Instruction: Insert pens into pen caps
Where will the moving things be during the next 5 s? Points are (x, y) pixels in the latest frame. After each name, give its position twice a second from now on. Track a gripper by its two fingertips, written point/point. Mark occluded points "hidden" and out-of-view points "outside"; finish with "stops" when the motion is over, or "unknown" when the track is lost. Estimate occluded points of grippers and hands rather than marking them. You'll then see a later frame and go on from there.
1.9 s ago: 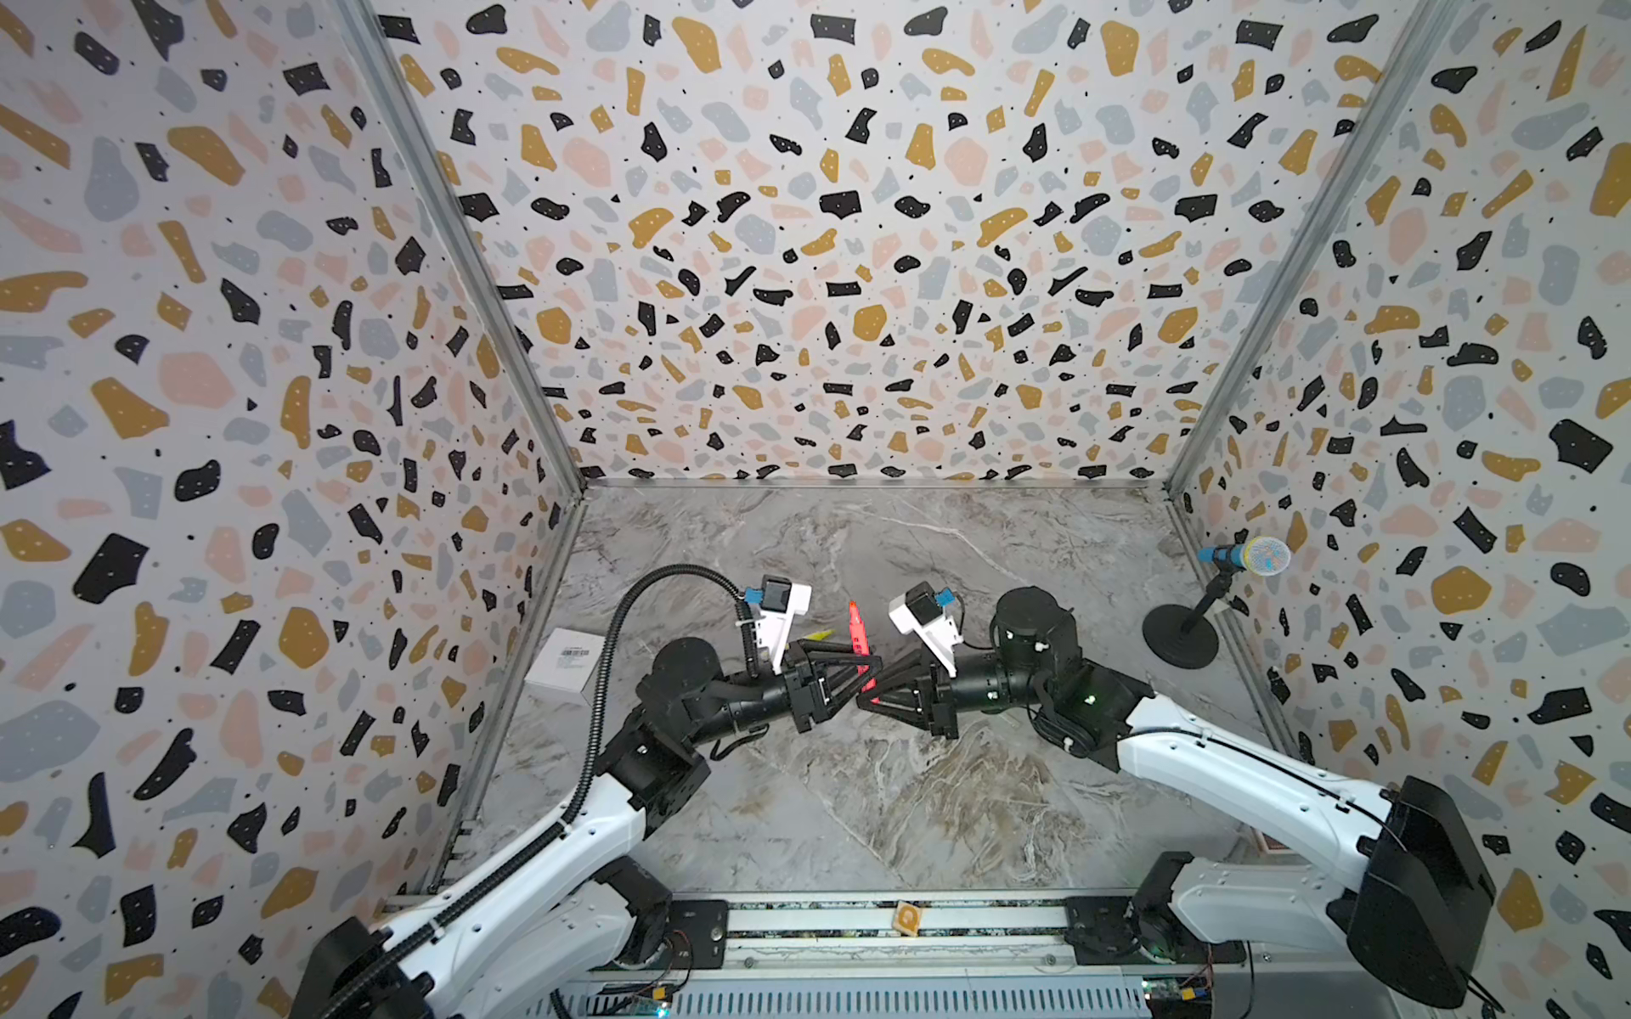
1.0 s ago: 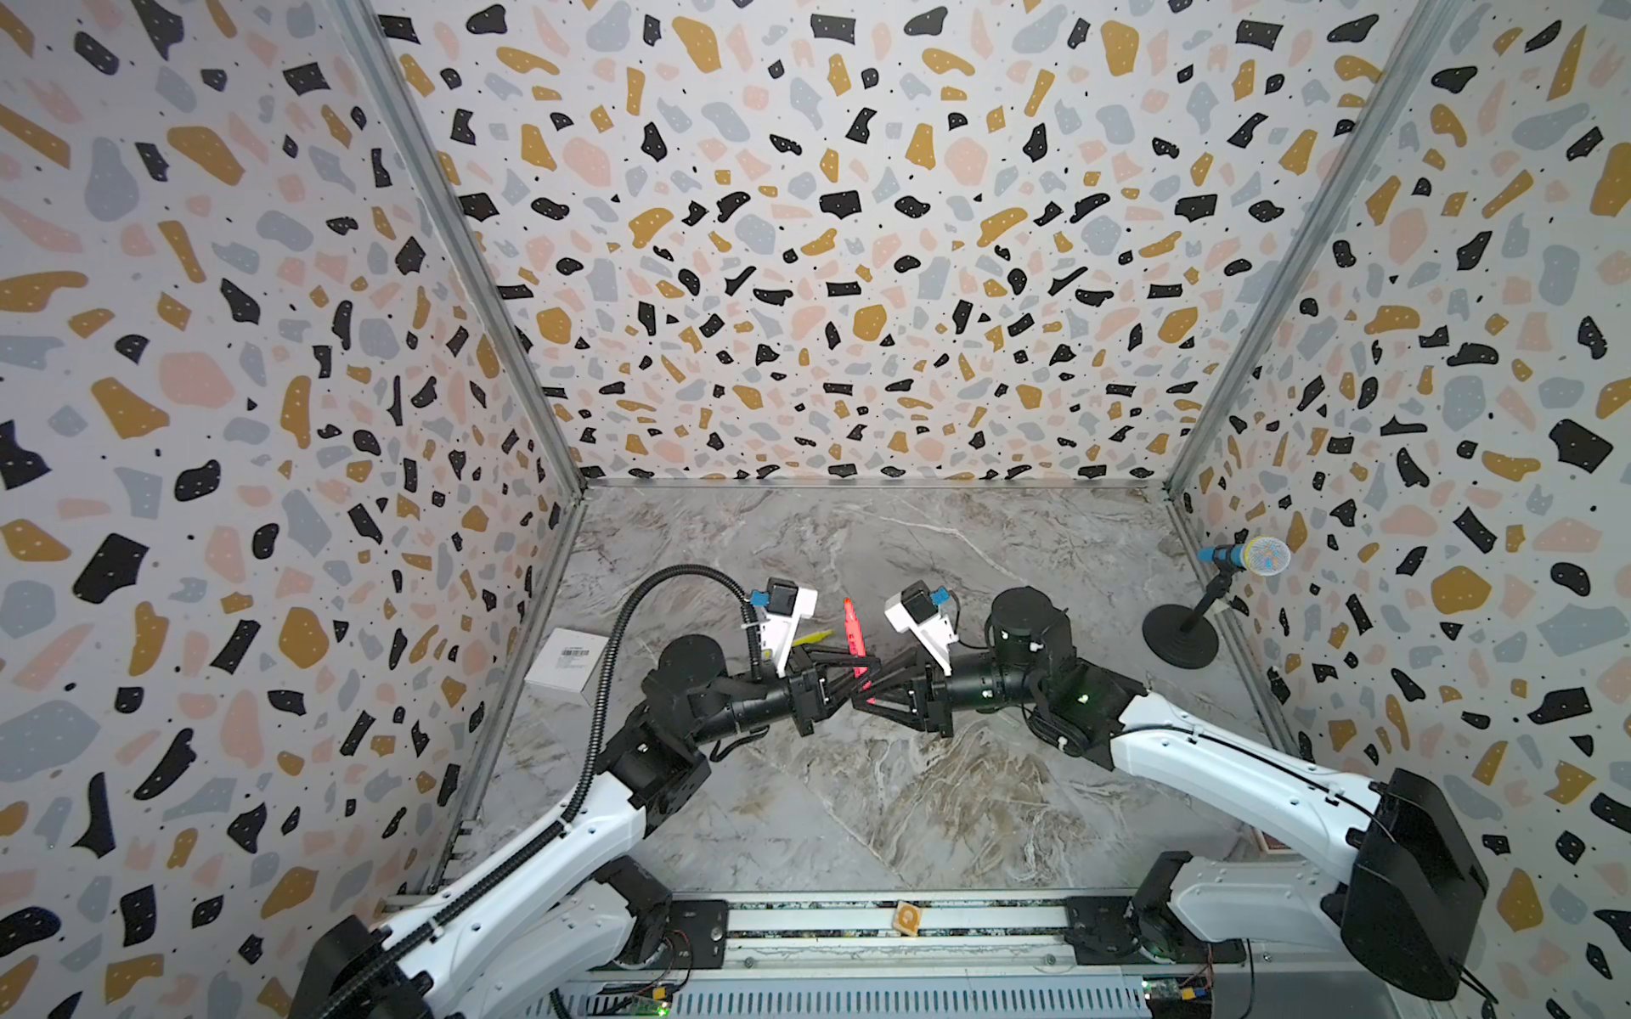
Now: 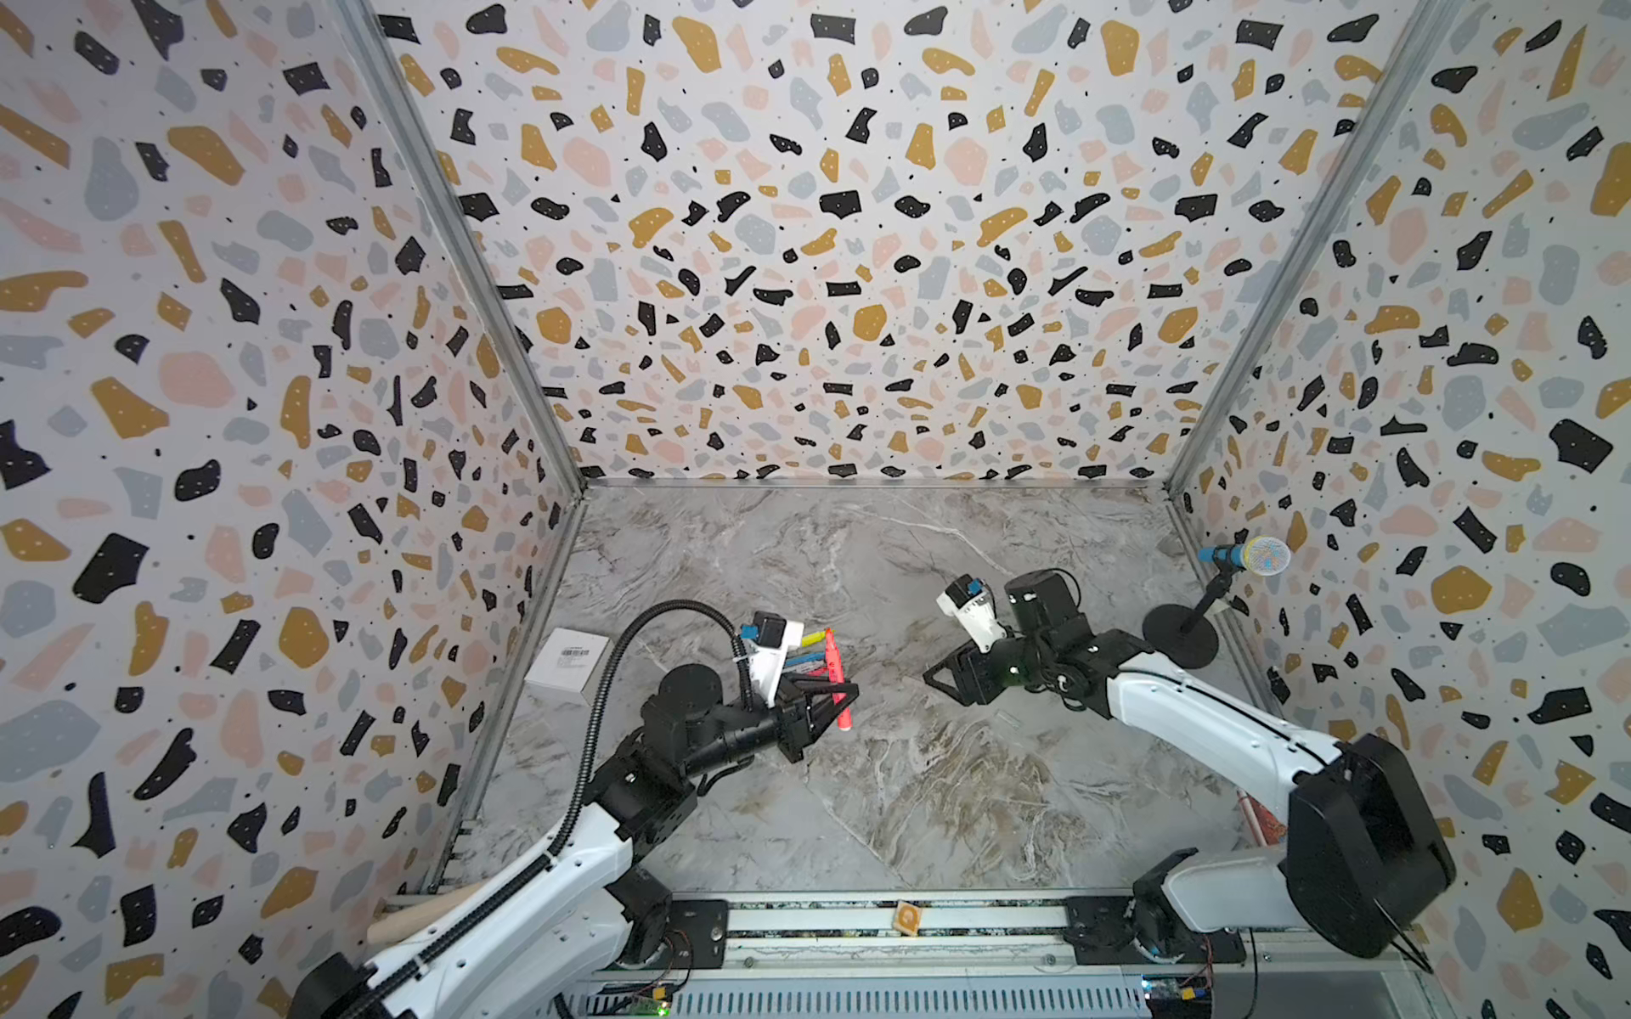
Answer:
pink highlighter pen: (838, 683) (833, 690) (827, 696) (823, 701) (818, 695) (813, 701) (818, 703) (823, 706) (877, 712) (911, 714) (912, 711)
left gripper: (856, 685)/(854, 695) (850, 693)/(847, 703) (844, 701)/(840, 711) (841, 706)/(836, 716) (836, 701)/(831, 711) (831, 703)/(826, 716) (836, 707)/(831, 718) (841, 711)/(836, 721) (895, 720)/(888, 732) (929, 725)/(921, 738) (931, 720)/(924, 733)
right gripper: (925, 673)/(928, 683) (914, 677)/(914, 691) (904, 682)/(900, 698) (902, 667)/(897, 685) (894, 670)/(900, 690) (889, 670)/(897, 693) (900, 655)/(905, 671) (910, 639)/(912, 650) (916, 625)/(916, 637) (915, 623)/(911, 635) (907, 636)/(902, 648)

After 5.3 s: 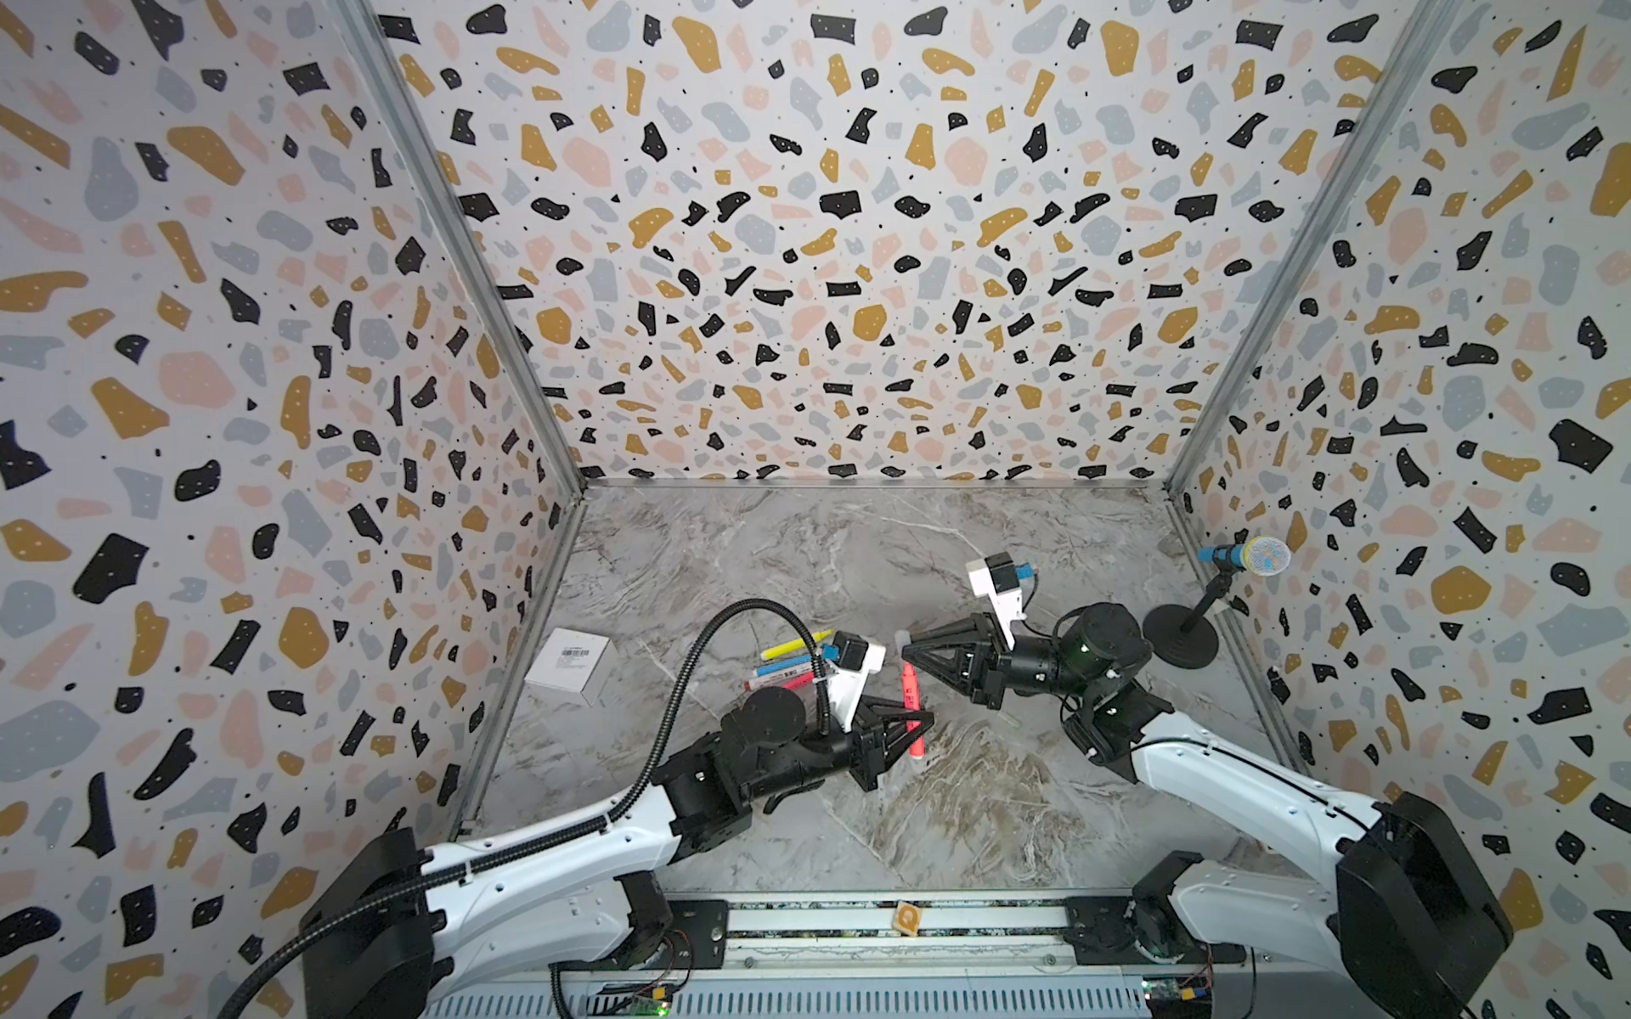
pink highlighter pen: (912, 711) (914, 714) (920, 716) (917, 703) (917, 706) (917, 713) (914, 719) (905, 726) (896, 733) (890, 715) (887, 680)
translucent pen cap: (902, 639) (907, 646) (915, 652) (910, 645) (912, 649) (915, 657) (912, 664) (906, 674) (900, 684) (893, 668) (885, 635)
right gripper: (907, 642)/(902, 652) (910, 648)/(905, 659) (917, 655)/(912, 665) (933, 620)/(927, 654) (925, 587)/(917, 617) (886, 621)/(882, 640) (880, 637)/(880, 647) stops

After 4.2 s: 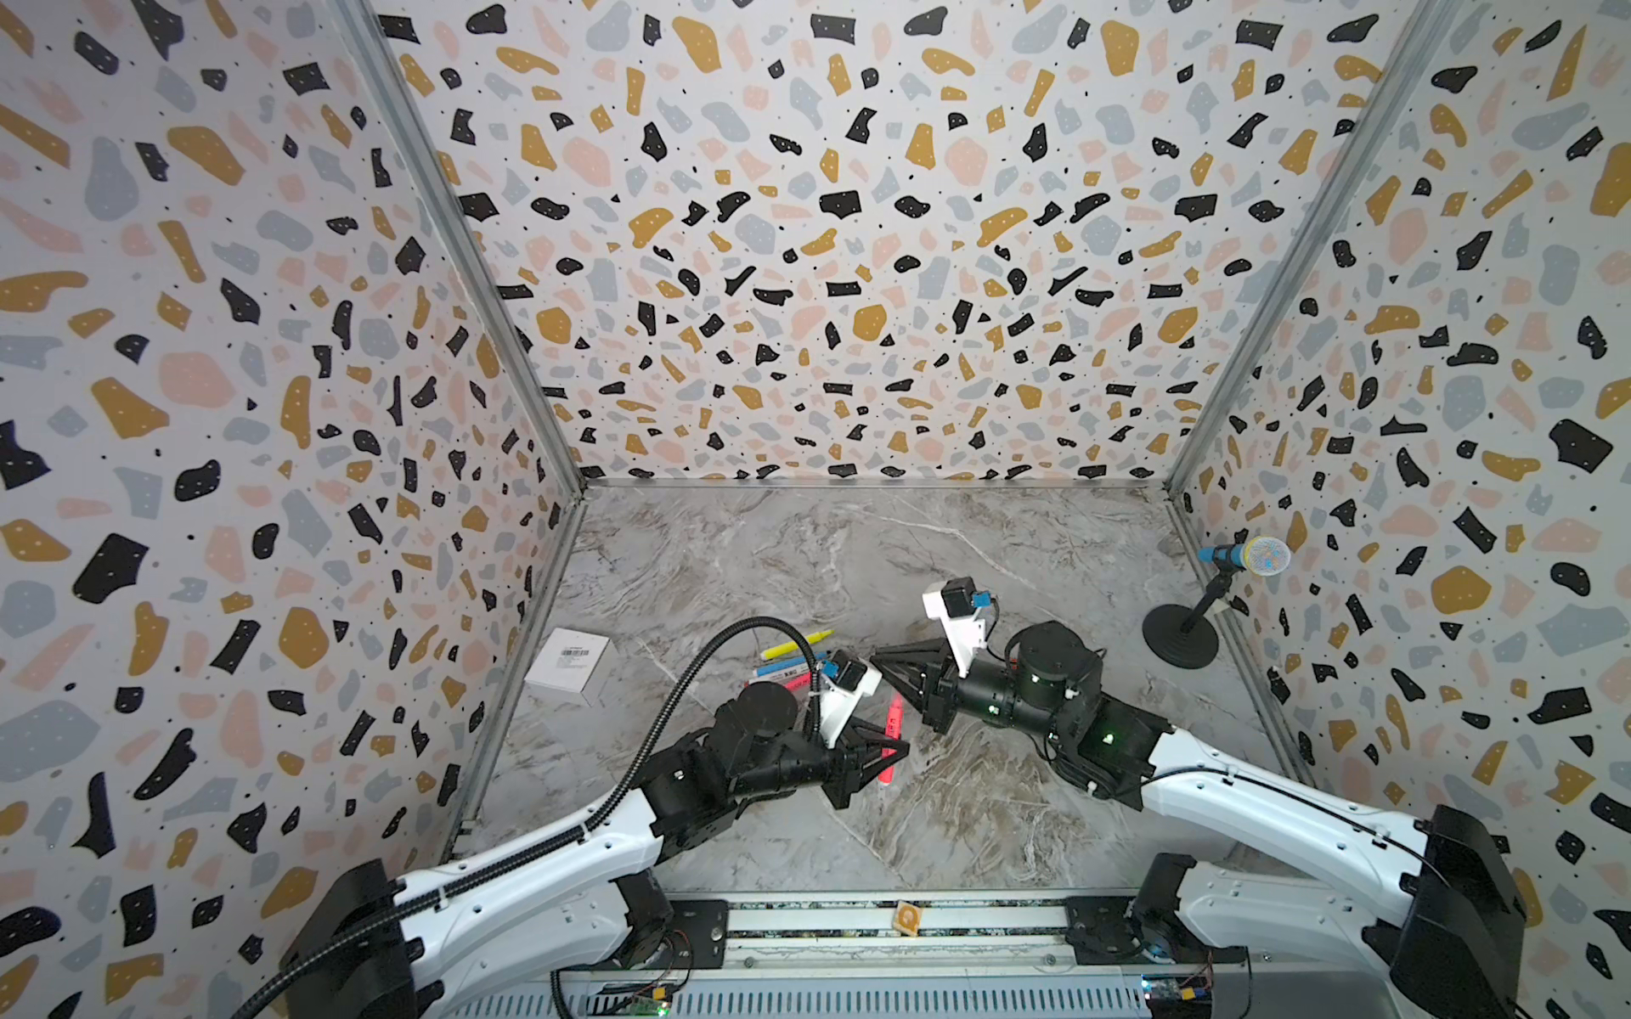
pink highlighter pen: (892, 736) (889, 701) (886, 666) (941, 609) (980, 582) stops
translucent pen cap: (897, 688) (890, 655) (882, 622) hidden hidden hidden (966, 550) stops
left gripper: (910, 744)/(902, 757) (909, 717)/(901, 732) (908, 691)/(900, 708) (871, 691)/(863, 722) (831, 703)/(826, 740) (815, 687)/(819, 721) (810, 662)/(819, 695) (813, 656)/(815, 689) (817, 661)/(817, 688) (829, 673)/(828, 691) (862, 684)/(857, 699)
right gripper: (872, 655)/(872, 665) (874, 647)/(873, 657) (876, 640)/(874, 650) (935, 589)/(938, 601) (971, 556)/(983, 569) (970, 564)/(985, 578) (971, 611)/(986, 629) (970, 662)/(987, 687) (971, 651)/(993, 681) (979, 640)/(1000, 676) (962, 658)/(969, 689)

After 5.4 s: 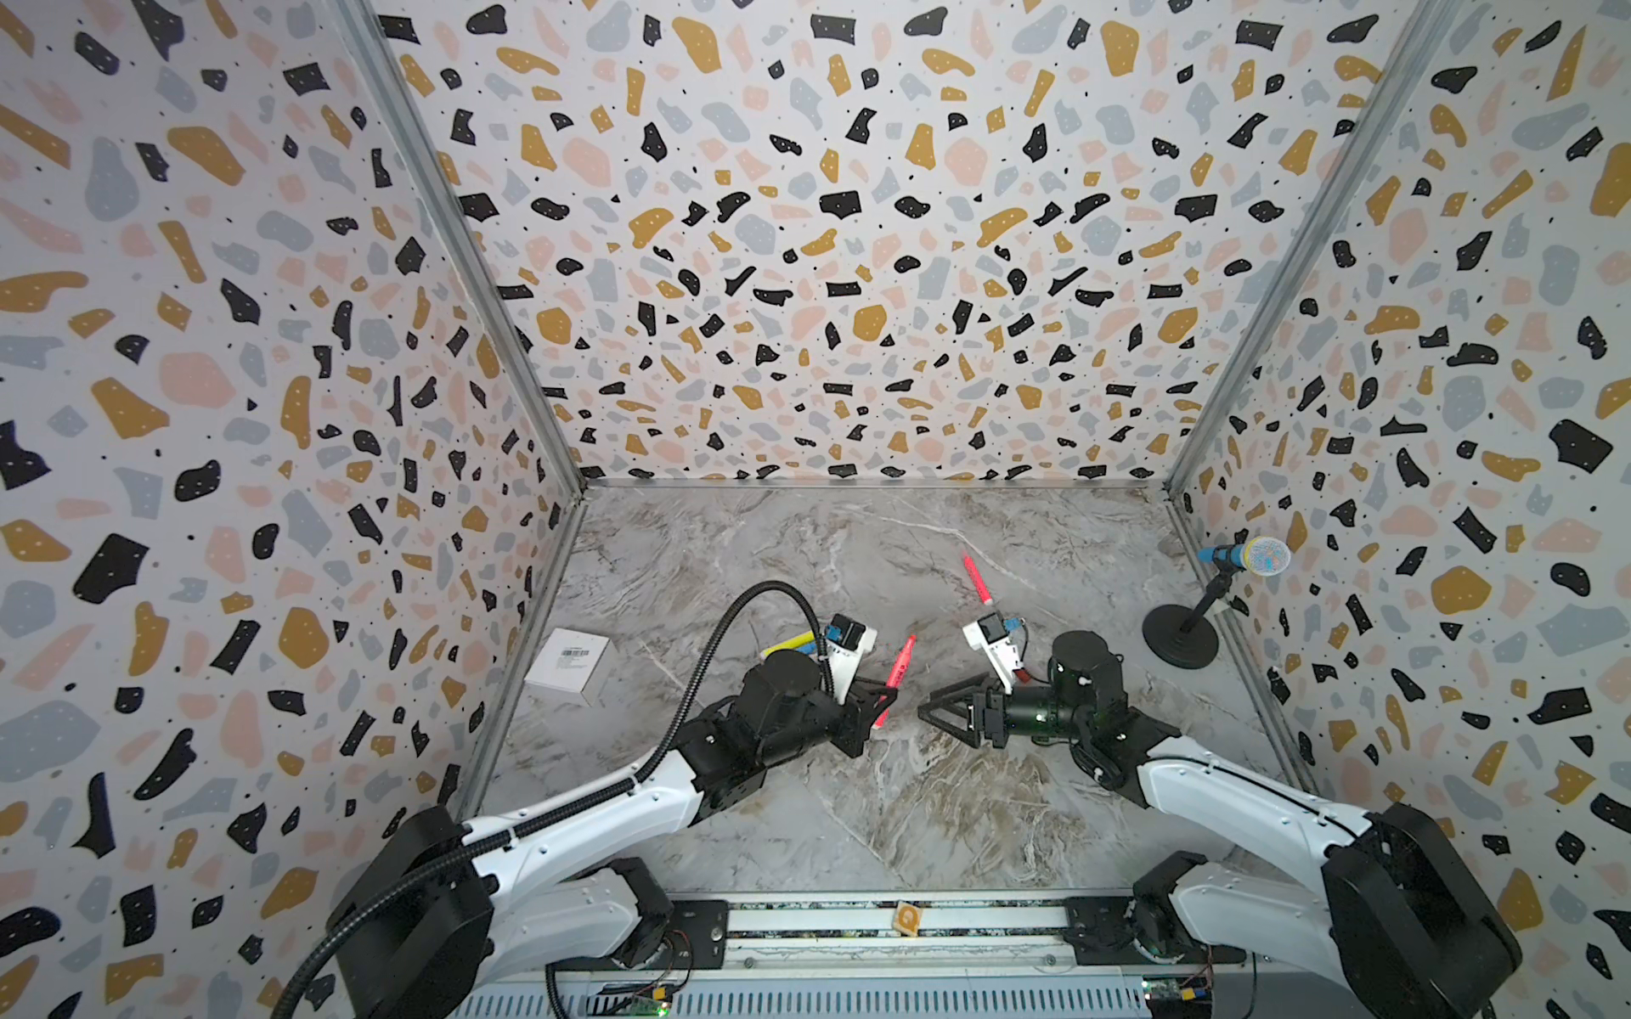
pink highlighter pen: (894, 680) (899, 687) (904, 694) (901, 701) (883, 708) (866, 716) stops
left gripper: (897, 690)/(889, 703) (907, 698)/(898, 712) (917, 706)/(907, 721) (916, 714)/(906, 729) (899, 721)/(890, 735) (882, 729)/(874, 741) stops
right gripper: (930, 693)/(917, 713) (917, 686)/(910, 704) (905, 679)/(902, 696) (912, 675)/(911, 690) (949, 674)/(948, 689) (986, 673)/(984, 688) (984, 665)/(983, 683) (976, 666)/(976, 686) (951, 657)/(948, 675) (930, 636)/(928, 654) (930, 643)/(928, 661)

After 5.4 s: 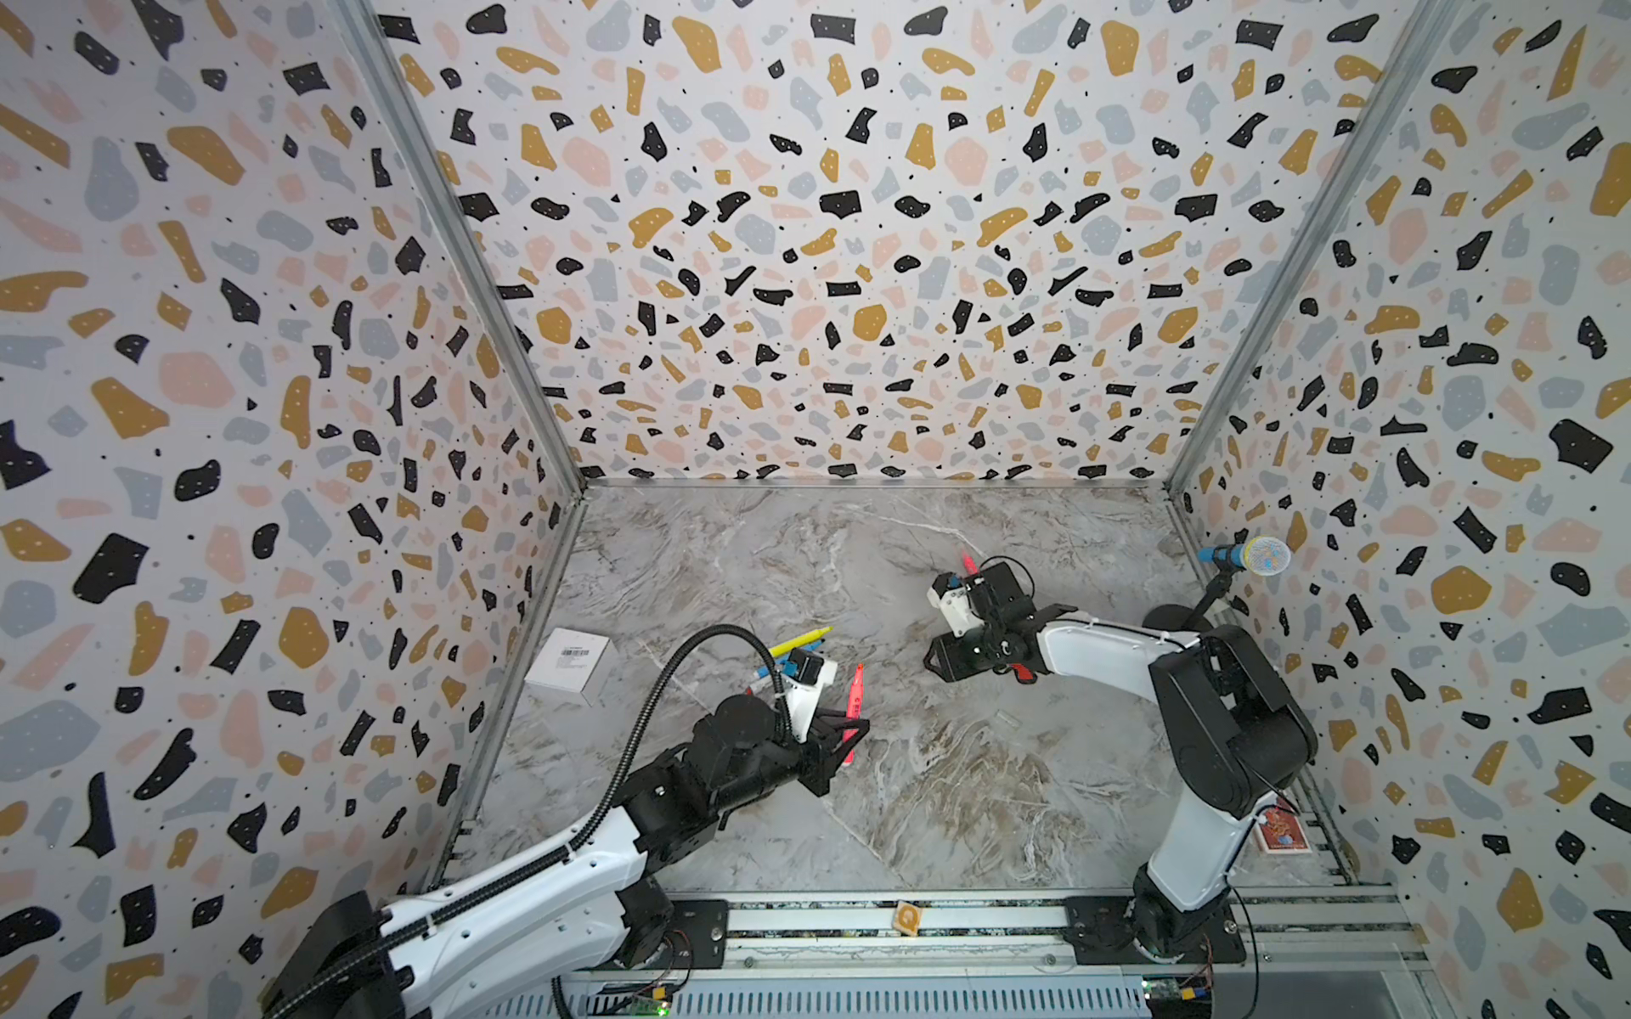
pink highlighter pen: (854, 711) (851, 710) (849, 708) (846, 706) (846, 706) (844, 709) (844, 711) (845, 714) (878, 718) (902, 712) (910, 706)
left gripper: (869, 723)/(861, 736) (868, 721)/(860, 734) (866, 719)/(859, 731) (864, 716)/(856, 729) (863, 716)/(856, 729) (861, 719)/(854, 732) (861, 721)/(854, 734) (863, 724)/(855, 737) (895, 728)/(888, 741) (920, 722)/(912, 735) (928, 716)/(920, 729)
right gripper: (930, 650)/(928, 667) (924, 643)/(921, 661) (918, 637)/(915, 655) (894, 655)/(889, 673) (904, 666)/(901, 684) (904, 637)/(909, 656) (909, 658)/(917, 684) (907, 659)/(916, 679) (921, 631)/(920, 641) (920, 618)/(915, 629) (907, 622)/(902, 632)

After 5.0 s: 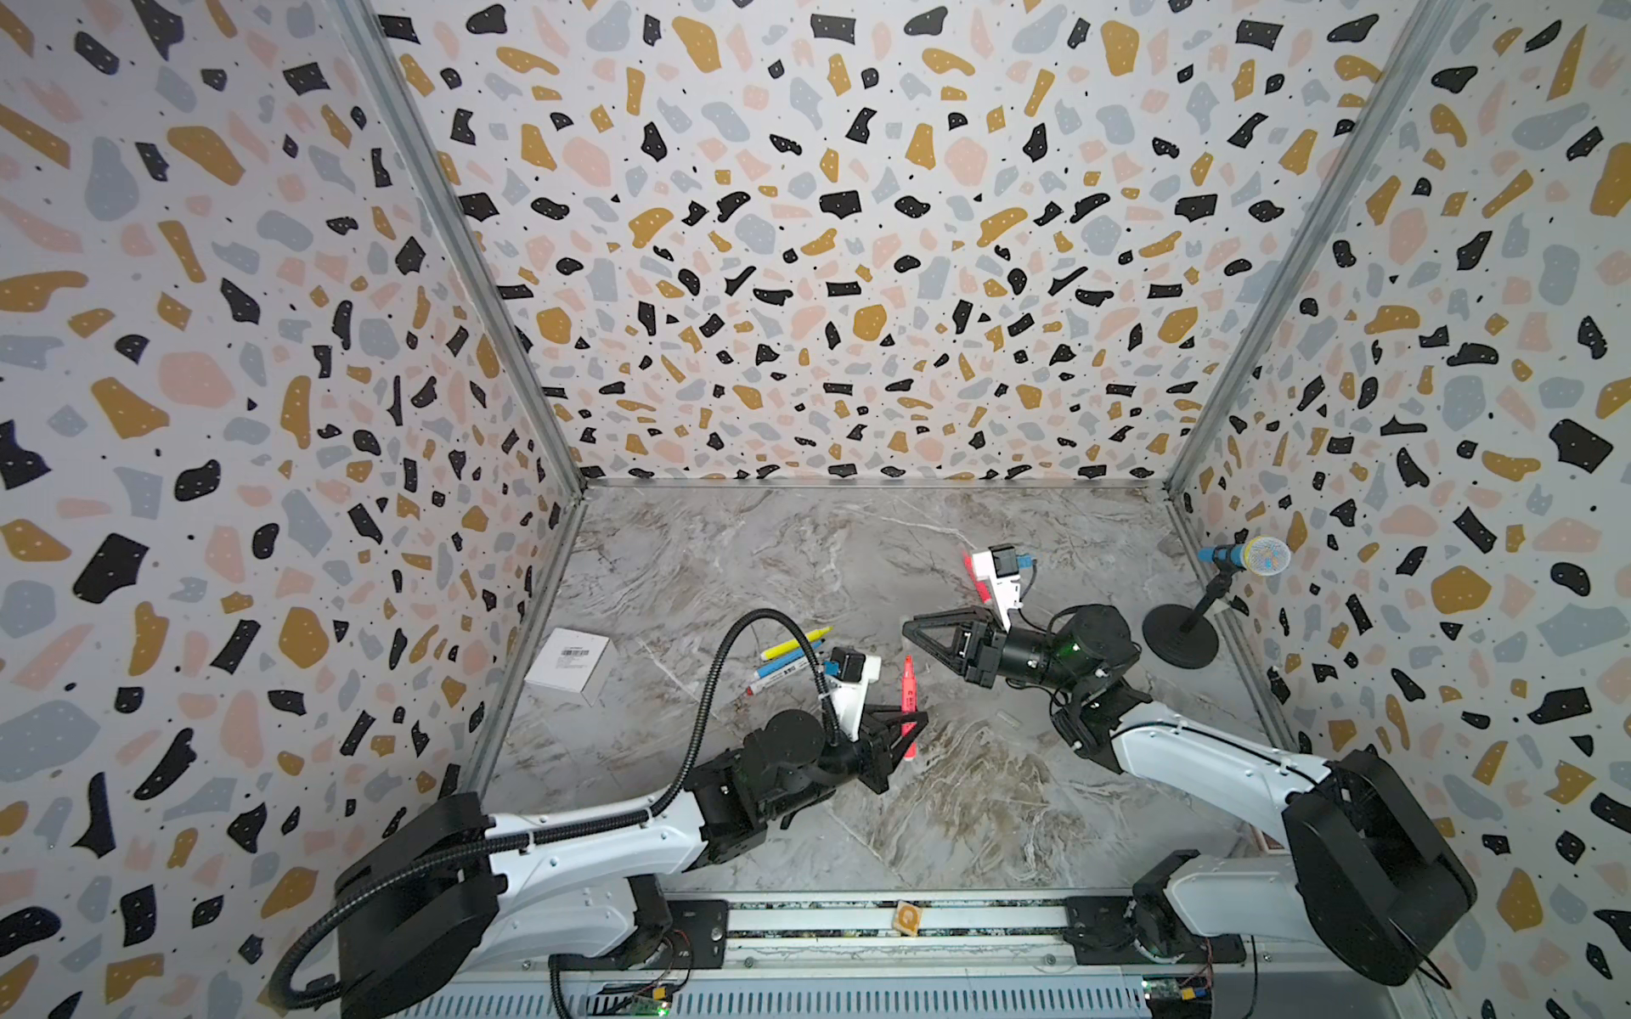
translucent pen cap: (907, 624) (902, 627) (900, 631) (903, 642) (905, 650) (909, 649) (917, 650) (920, 650) (920, 663) (918, 679) (914, 689)
right gripper: (907, 622)/(902, 632) (902, 624)/(900, 634) (900, 628)/(897, 638) (903, 637)/(898, 648) (908, 653)/(901, 670) (919, 605)/(908, 634) (903, 594)/(890, 619) (886, 624)/(880, 639) (886, 642)/(885, 653) (886, 654)/(886, 665) (884, 661)/(885, 673)

